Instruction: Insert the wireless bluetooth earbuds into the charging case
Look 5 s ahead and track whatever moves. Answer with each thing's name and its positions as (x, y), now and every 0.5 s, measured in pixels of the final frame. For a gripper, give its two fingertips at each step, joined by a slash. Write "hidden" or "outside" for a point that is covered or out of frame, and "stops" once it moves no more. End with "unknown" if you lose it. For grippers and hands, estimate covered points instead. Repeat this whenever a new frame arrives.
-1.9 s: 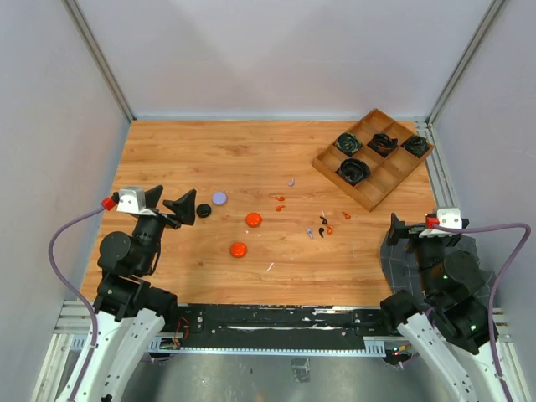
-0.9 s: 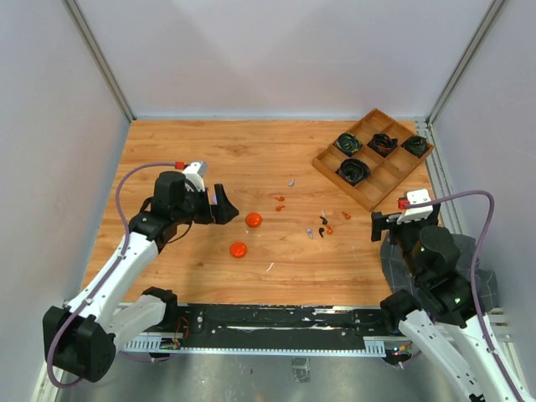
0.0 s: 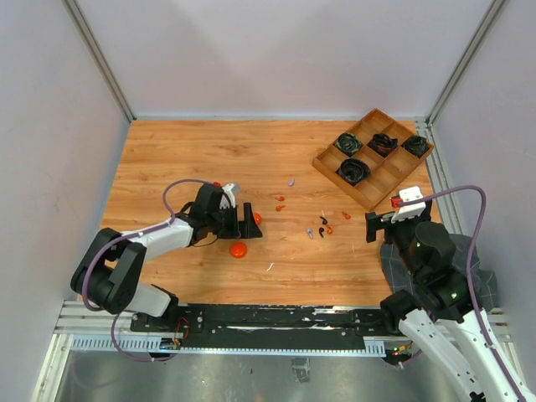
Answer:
orange charging case: (239, 250) (240, 260) (239, 269) (240, 270) hidden (250, 255) hidden hidden hidden hidden (269, 233)
robot's left gripper: (241, 235)/(262, 234) (237, 249)/(257, 249) (236, 255)/(259, 256) (229, 268)/(253, 265) (245, 275)/(268, 273) (246, 268)/(270, 268) (240, 260)/(266, 264) (240, 258)/(261, 262) (246, 255)/(261, 257) (251, 237)/(265, 242) (263, 229)/(275, 240)
robot's right gripper: (366, 213)/(402, 203) (367, 213)/(402, 203) (370, 212)/(406, 203) (373, 212)/(409, 204) (376, 212)/(413, 204) (377, 212)/(414, 205) (377, 212)/(414, 205) (376, 213)/(413, 205) (365, 212)/(400, 202) (329, 218)/(355, 203) (302, 228)/(320, 214)

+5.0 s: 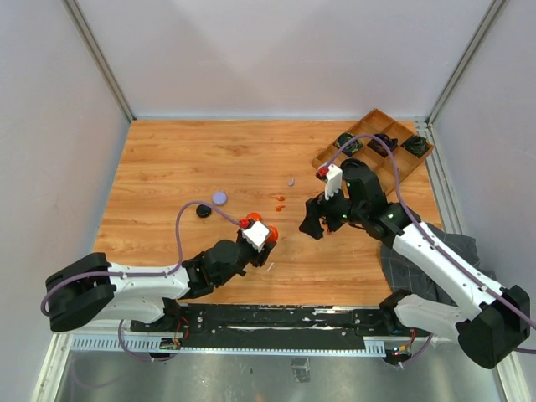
robot's left gripper: (264, 230)/(276, 241) (275, 229)/(285, 243) (276, 228)/(285, 243) (270, 225)/(284, 250) (265, 225)/(273, 247) (273, 238)/(274, 251) (273, 240)/(274, 248) (274, 241)/(274, 246) (272, 237)/(273, 242) (271, 236)/(272, 242) (270, 241)/(271, 248)
robot's right gripper: (300, 228)/(317, 215) (283, 232)/(293, 222) (280, 234)/(283, 232) (282, 229)/(284, 225) (280, 232)/(281, 228) (277, 237)/(278, 232) (276, 239)/(276, 234) (274, 239)/(273, 234) (270, 240)/(270, 228) (271, 237)/(272, 223) (272, 234)/(274, 220)

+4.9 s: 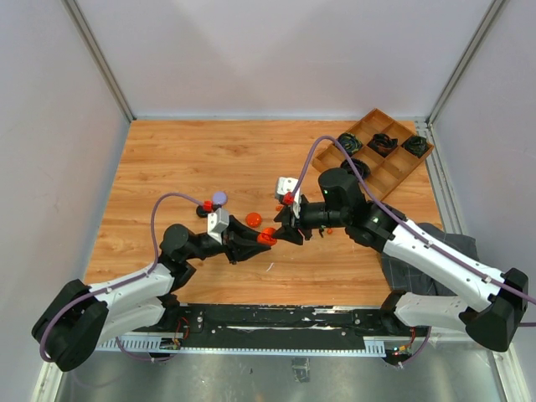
orange charging case: (267, 237) (263, 235) (258, 223) (260, 219) (257, 220) (256, 221) (255, 220) (251, 218) stops
orange earbud: (329, 229) (329, 229) (329, 229) (329, 229) (329, 229) (330, 230) (314, 234) (292, 243) hidden hidden (290, 254)
robot's left gripper: (270, 240)/(271, 246) (267, 240)/(268, 246) (259, 226)/(262, 231) (261, 222)/(264, 227) (256, 222)/(260, 227) (257, 224)/(260, 229) (256, 222)/(260, 227) (250, 220)/(254, 224) stops
robot's right gripper: (272, 235)/(274, 221) (273, 232)/(277, 215) (288, 220)/(298, 205) (310, 213)/(325, 204) (326, 223)/(334, 220) (328, 228)/(330, 228) (314, 227)/(315, 226) (284, 251)/(285, 250) (282, 256)/(285, 250) (289, 257)/(293, 248) (292, 250)/(297, 241)

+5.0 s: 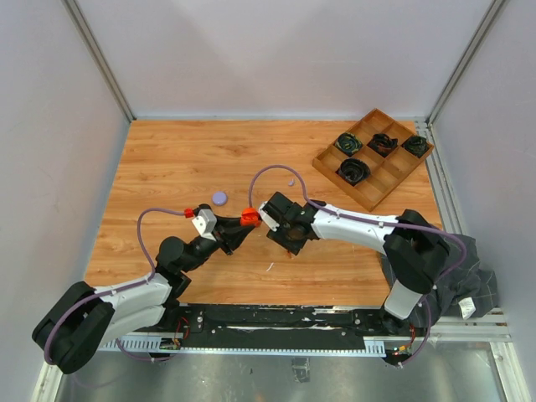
orange earbud: (290, 254) hidden hidden (290, 254) (288, 238) (282, 219) hidden hidden hidden hidden hidden
robot's right gripper: (291, 250)/(297, 240) (287, 253)/(297, 245) (284, 254)/(292, 248) (287, 249)/(291, 247) (286, 230)/(289, 228) (279, 209)/(283, 207) (263, 215)/(267, 212) (253, 215)/(257, 212) (251, 216)/(255, 213) (247, 220)/(254, 214) (250, 223)/(264, 211)

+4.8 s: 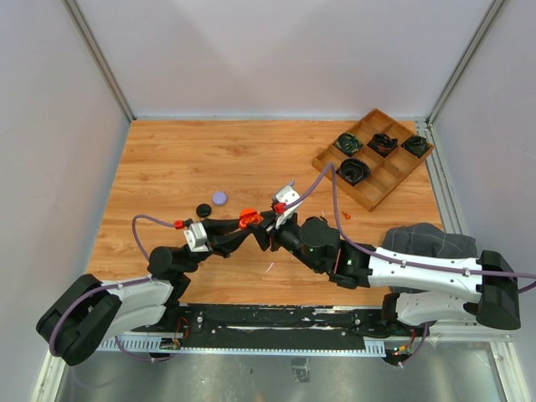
orange charging case: (248, 219) (245, 214) (241, 211) stops
orange earbud: (346, 215) hidden (346, 215) (346, 215) (346, 215) (344, 216) hidden hidden hidden hidden (295, 256)
robot's left gripper: (251, 219)/(254, 226) (247, 214)/(251, 220) (243, 212)/(248, 218) stops
robot's right gripper: (247, 224)/(259, 214) (282, 208)/(299, 197) (329, 206)/(346, 202) (342, 216)/(354, 214) (342, 215)/(350, 213) (346, 215)/(348, 214) (314, 227)/(316, 225) (288, 254)/(291, 251) (292, 257)/(298, 248) (300, 255)/(308, 244) (297, 250)/(310, 239)

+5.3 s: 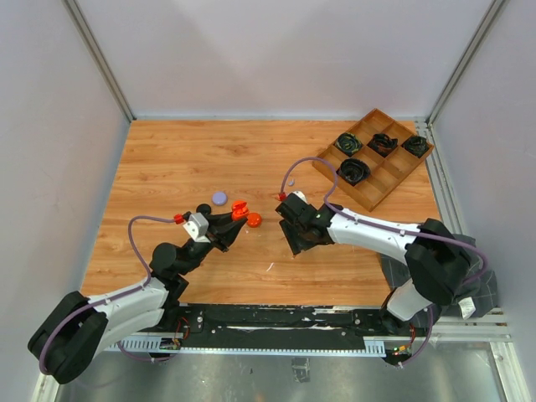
orange charging case: (240, 210) (240, 210) (240, 210) (240, 210) (240, 210) (240, 210) (240, 211) (244, 216) (248, 222) (250, 225) (249, 230)
robot's left gripper: (241, 212)/(246, 216) (241, 211)/(245, 216) (241, 211)/(245, 216) (241, 212)/(246, 216) (241, 212)/(246, 216) (241, 211)/(245, 216) (241, 211)/(245, 216) (243, 213)/(247, 218) (249, 221)/(253, 227) (252, 227)/(255, 234) (253, 229)/(255, 236)
robot's right gripper: (296, 248)/(311, 241) (293, 250)/(309, 246) (293, 255)/(308, 249) (296, 256)/(310, 250) (293, 250)/(302, 247) (294, 249)/(301, 247) (293, 252)/(298, 251) (291, 241)/(294, 239) (276, 221)/(280, 218) (260, 212)/(263, 208) (245, 225)/(248, 220)

